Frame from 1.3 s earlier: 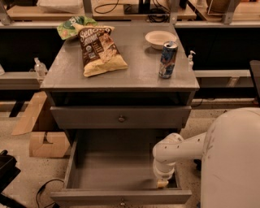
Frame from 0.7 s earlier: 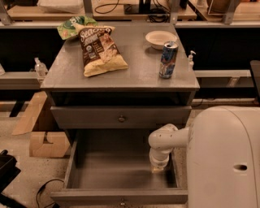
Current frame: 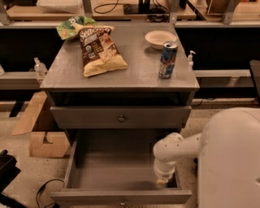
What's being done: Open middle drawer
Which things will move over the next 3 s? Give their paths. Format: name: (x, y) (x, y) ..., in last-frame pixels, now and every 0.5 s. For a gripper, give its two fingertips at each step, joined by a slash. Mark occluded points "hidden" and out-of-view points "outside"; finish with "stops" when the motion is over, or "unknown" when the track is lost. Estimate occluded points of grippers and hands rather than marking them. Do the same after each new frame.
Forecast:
gray wooden drawer: (122, 168) (122, 172) (122, 173) (122, 173) (122, 173) (122, 174) (122, 177)
robot gripper: (162, 184)/(160, 180) (166, 193)/(165, 188) (168, 196)/(166, 192) (168, 197)/(167, 192) (168, 197)/(167, 192) stops

